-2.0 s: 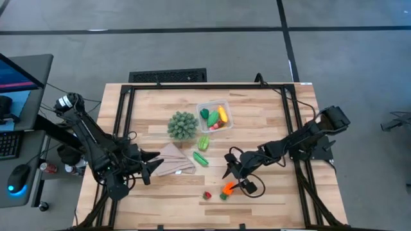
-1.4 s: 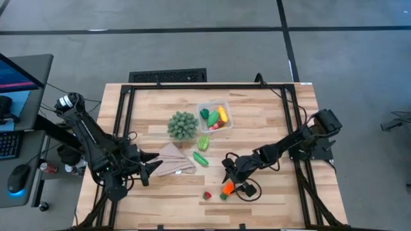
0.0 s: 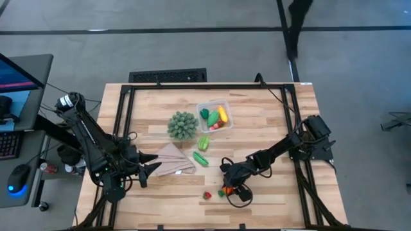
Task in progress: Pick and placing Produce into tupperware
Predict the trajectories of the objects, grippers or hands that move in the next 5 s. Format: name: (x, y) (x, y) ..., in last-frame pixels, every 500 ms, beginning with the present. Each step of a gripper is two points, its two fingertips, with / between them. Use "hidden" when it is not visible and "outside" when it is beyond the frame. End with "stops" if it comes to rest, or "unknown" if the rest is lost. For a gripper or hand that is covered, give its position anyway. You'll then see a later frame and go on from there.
orange toy carrot: (227, 191) (226, 191) (220, 170) (215, 150) (220, 120) (225, 103) (224, 100) (219, 103) (216, 106) stops
robot's left gripper: (159, 156)/(162, 163) (159, 156)/(162, 162) (159, 157)/(162, 163) (159, 156)/(162, 163) (159, 156)/(162, 163) (158, 154)/(161, 161) (158, 152)/(161, 159) (157, 150)/(161, 157) (157, 150)/(161, 157) stops
robot's right gripper: (227, 196)/(223, 190) (225, 196)/(222, 189) (219, 186)/(216, 180) (212, 155)/(210, 148) (217, 124)/(216, 116) (222, 106)/(222, 99) (222, 99)/(224, 94) (215, 108)/(217, 103) (212, 111)/(215, 107) (209, 107)/(213, 102) (210, 106)/(214, 100)

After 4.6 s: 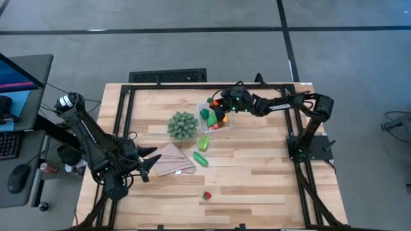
robot's left gripper: (158, 148)/(161, 154) (158, 148)/(161, 154) (160, 152)/(163, 159) (163, 154)/(166, 161) (169, 151)/(172, 159) (182, 160)/(182, 169) (196, 158)/(194, 166) (201, 154)/(198, 162) (203, 156)/(199, 163) (207, 154)/(202, 161) (207, 155)/(203, 162)
robot's right gripper: (210, 107)/(213, 102) (209, 105)/(214, 100) (209, 109)/(212, 102) (217, 127)/(217, 119) (227, 153)/(225, 146) (233, 165)/(232, 156) (241, 174)/(242, 165) (245, 179)/(247, 169) (246, 178)/(248, 169) (245, 176)/(248, 166) (246, 174)/(248, 165)

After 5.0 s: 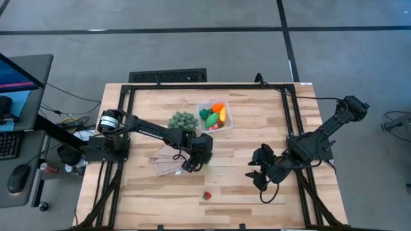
green toy cucumber: (200, 158) (200, 159) (200, 159) (201, 159) (201, 159) (202, 159) (202, 159) (205, 159) (215, 152) (224, 131) (218, 110)
robot's left gripper: (207, 155)/(203, 162) (207, 155)/(203, 162) (202, 155)/(198, 162) (203, 155)/(199, 161) (203, 156)/(199, 162) (202, 156)/(199, 162) (202, 156)/(200, 162) (203, 157)/(201, 162) (217, 155)/(215, 160) (225, 126)/(226, 131) (215, 109)/(218, 112)

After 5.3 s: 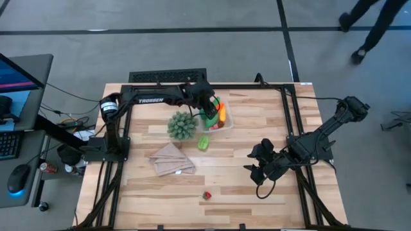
green toy cucumber: (214, 104) (214, 104) (218, 104) (219, 105) (220, 111) (219, 113) (218, 117) hidden hidden (218, 119) (218, 119)
robot's left gripper: (212, 104)/(215, 107) (212, 104)/(215, 108) (216, 103)/(218, 107) (218, 103)/(220, 108) (217, 110)/(220, 114) (217, 111)/(219, 116) (217, 112)/(220, 118) (222, 110)/(225, 117) (219, 135)/(216, 142) (197, 155)/(194, 163) (195, 152)/(196, 162)

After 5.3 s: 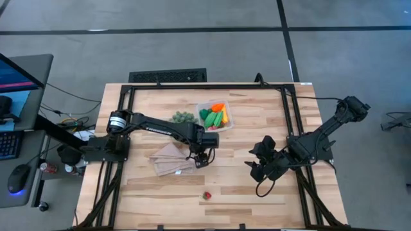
light green toy gourd: hidden hidden (204, 143) (202, 148) hidden hidden hidden hidden (209, 157) stops
robot's left gripper: (200, 147)/(203, 156) (203, 139)/(206, 147) (204, 138)/(208, 147) (204, 141)/(208, 149) (202, 148)/(206, 156) (202, 147)/(206, 156) (203, 150)/(205, 161) (201, 148)/(202, 159) (205, 150)/(206, 161) stops

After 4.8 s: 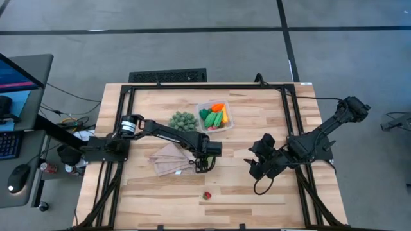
light green toy gourd: (209, 157) (210, 158) (216, 154) (221, 136) (214, 112) (212, 110) stops
robot's left gripper: (203, 152)/(204, 163) (203, 154)/(204, 162) (211, 152)/(212, 161) (220, 131)/(222, 140) (211, 105)/(216, 113) (208, 99)/(212, 107) (209, 99)/(212, 107) (209, 103)/(211, 112) (209, 103)/(211, 112) (209, 101)/(211, 113) (214, 100)/(216, 113)

